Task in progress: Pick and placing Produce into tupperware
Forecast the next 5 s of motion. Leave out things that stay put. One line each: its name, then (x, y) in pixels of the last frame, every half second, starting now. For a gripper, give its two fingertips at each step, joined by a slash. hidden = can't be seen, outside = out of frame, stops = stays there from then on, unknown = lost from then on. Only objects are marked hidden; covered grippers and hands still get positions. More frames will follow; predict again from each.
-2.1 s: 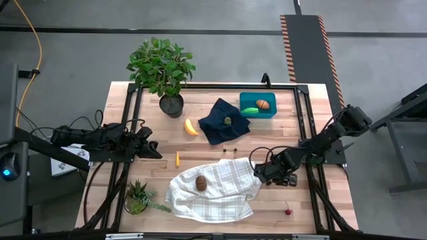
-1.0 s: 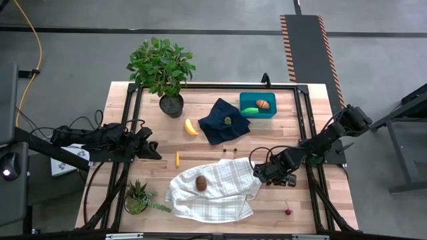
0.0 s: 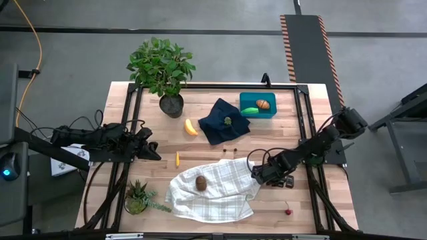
robot's left gripper: (160, 160)/(159, 160) (160, 160)/(159, 160) (160, 160)/(159, 160) (160, 160)/(159, 160) (160, 160)/(159, 160) (160, 160)/(159, 160) (160, 160)/(159, 160) (163, 156)/(162, 156) (166, 150)/(165, 150) stops
robot's right gripper: (263, 183)/(271, 185) (265, 182)/(272, 184) (266, 183)/(271, 184) (264, 182)/(268, 183) (259, 173)/(263, 174) (251, 157)/(254, 158) (249, 138)/(252, 138) (254, 118)/(257, 118) (262, 105)/(266, 105) (257, 103)/(260, 103) (256, 103)/(259, 103)

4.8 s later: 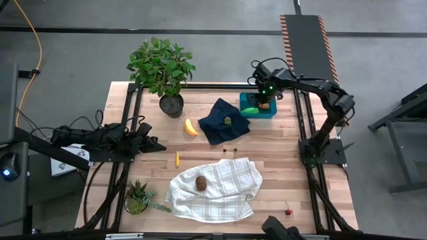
robot's right gripper: (256, 104)/(259, 104) (256, 103)/(259, 103) (255, 103)/(259, 103) (242, 99)/(246, 97) (235, 112)/(239, 109) (231, 116)/(235, 113) (228, 122)/(233, 119) stops

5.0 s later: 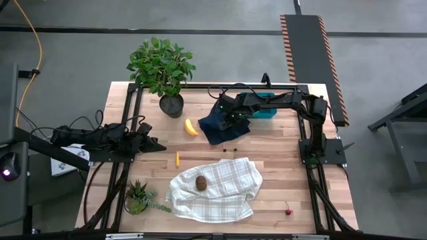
robot's right gripper: (228, 122)/(231, 121) (228, 122)/(230, 121) (229, 121)/(231, 120) (228, 123)/(230, 122) (229, 122)/(229, 122) (229, 122)/(229, 122) (222, 113)/(222, 113) (232, 107)/(232, 107) (232, 107)/(232, 107) (242, 99)/(242, 99) (253, 95)/(253, 95)

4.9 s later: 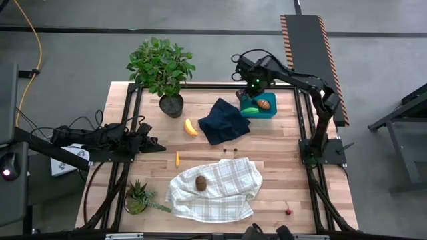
robot's left gripper: (166, 150)/(165, 150) (166, 150)/(165, 150) (165, 152)/(164, 152) (165, 152)/(164, 152) (165, 152)/(165, 152) (165, 151)/(165, 152) (167, 147)/(167, 147) (168, 144)/(168, 144) (168, 130)/(168, 132) (159, 123)/(159, 124) (170, 143)/(169, 144)
robot's right gripper: (252, 96)/(252, 96) (253, 96)/(253, 96) (253, 98)/(253, 98) (252, 101)/(252, 101) (251, 102)/(251, 102) (250, 102)/(252, 101) (247, 99)/(249, 97) (244, 91)/(246, 90) (240, 103)/(242, 101) (236, 118)/(238, 115) (246, 129)/(248, 126)

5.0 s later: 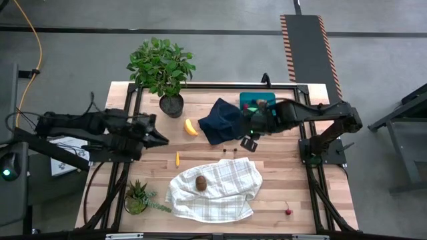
robot's left gripper: (170, 143)/(169, 144) (176, 155)/(175, 157) (165, 174)/(164, 176) (159, 184)/(158, 186) (163, 178)/(162, 180) (168, 178)/(168, 179) (171, 181)/(170, 183) (171, 181)/(170, 183) (171, 180)/(170, 182) (171, 180)/(171, 182) (176, 191)/(176, 193)
robot's right gripper: (246, 129)/(248, 126) (258, 140)/(260, 137) (264, 157)/(266, 155) (271, 167)/(277, 162) (286, 185)/(293, 182) (290, 196)/(297, 195) (286, 202)/(292, 200) (290, 206)/(295, 202) (290, 207)/(294, 202) (288, 209)/(291, 203) (287, 210)/(289, 203)

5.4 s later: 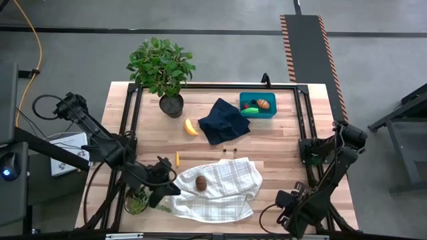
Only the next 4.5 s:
robot's right gripper: (288, 209)/(291, 202) (293, 213)/(297, 207) (289, 212)/(293, 207) (289, 212)/(293, 206) (285, 215)/(290, 207) (285, 214)/(291, 207) (285, 215)/(290, 209) (286, 213)/(290, 209) (288, 213)/(290, 210) (282, 218)/(284, 215)

